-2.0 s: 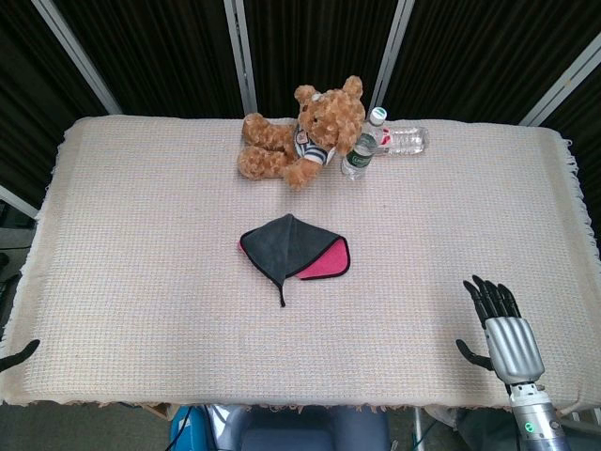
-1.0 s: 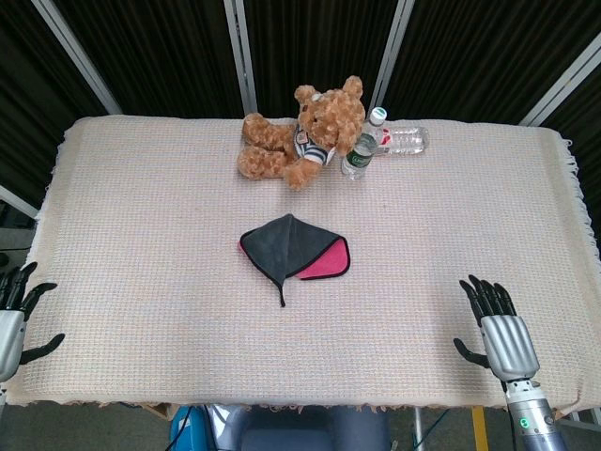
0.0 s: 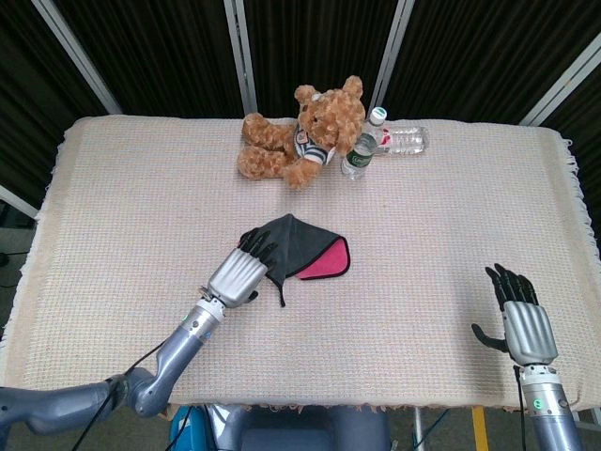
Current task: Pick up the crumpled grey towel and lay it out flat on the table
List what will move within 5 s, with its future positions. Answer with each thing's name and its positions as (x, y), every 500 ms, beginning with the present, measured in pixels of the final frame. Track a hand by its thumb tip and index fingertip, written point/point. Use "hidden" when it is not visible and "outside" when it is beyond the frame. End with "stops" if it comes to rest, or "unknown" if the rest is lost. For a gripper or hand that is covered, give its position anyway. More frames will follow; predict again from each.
grey and pink towel: (294, 250) (294, 250) (294, 250) (294, 250) (304, 251) (321, 241) (345, 224) (358, 215) (361, 217) (368, 216) (368, 217)
left robot hand: (257, 293)/(275, 263) (283, 293)/(298, 266) (281, 288)/(295, 263) (283, 281)/(292, 266) (299, 253)/(304, 243) (348, 203)/(348, 196) (389, 171)/(388, 164) (403, 166)/(403, 160) (409, 175)/(409, 169) (413, 174)/(413, 168) (407, 179)/(408, 174)
right robot hand: (473, 324)/(485, 268) (478, 321)/(494, 264) (479, 319)/(496, 263) (479, 321)/(495, 264) (468, 316)/(483, 260) (444, 299)/(458, 242) (421, 284)/(434, 227) (397, 276)/(411, 220) (394, 262)/(413, 210) (398, 256)/(420, 206) (398, 257)/(420, 207)

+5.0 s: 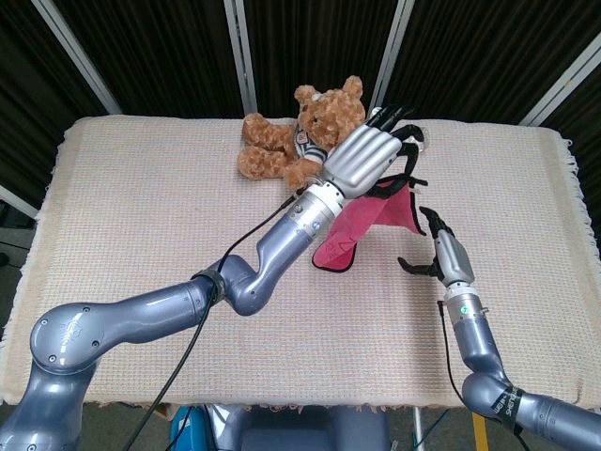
grey and pink towel: (368, 217) (362, 205) (363, 210) (364, 214) (364, 217) (362, 219) (356, 217) (363, 215) (366, 201) (360, 198) (355, 229)
left robot hand: (407, 179)/(408, 174) (390, 157)/(391, 151) (393, 167)/(394, 161) (397, 172)/(399, 166) (398, 175)/(400, 170) (392, 176)/(394, 170) (361, 169)/(362, 163) (326, 170)/(327, 164) (306, 166)/(307, 159) (300, 177)/(301, 171) (290, 229)/(294, 223)
right robot hand: (398, 257)/(420, 207) (398, 253)/(420, 201) (391, 253)/(414, 201) (390, 249)/(411, 203) (391, 249)/(398, 228) (401, 241)/(402, 233) (415, 227)/(416, 219) (422, 206)/(422, 196) (419, 180)/(420, 169) (412, 183)/(413, 174) (405, 233)/(405, 225)

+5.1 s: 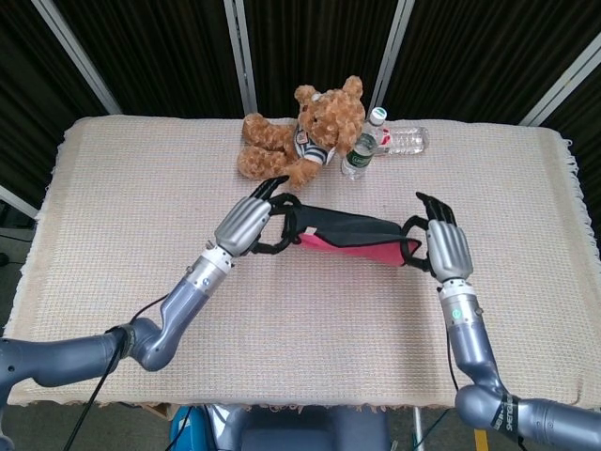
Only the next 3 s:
grey and pink towel: (354, 235) (332, 260) (327, 279) (329, 284) (335, 291) stops
left robot hand: (288, 240)/(292, 234) (264, 300)/(266, 292) (258, 319)/(259, 312) (259, 335)/(260, 328) (258, 344)/(256, 335) (248, 350)/(254, 325) (179, 316)/(186, 265)
right robot hand: (404, 243)/(404, 235) (395, 303)/(394, 295) (392, 332)/(392, 324) (391, 340)/(392, 332) (398, 344)/(397, 335) (395, 360)/(398, 322) (439, 329)/(445, 274)

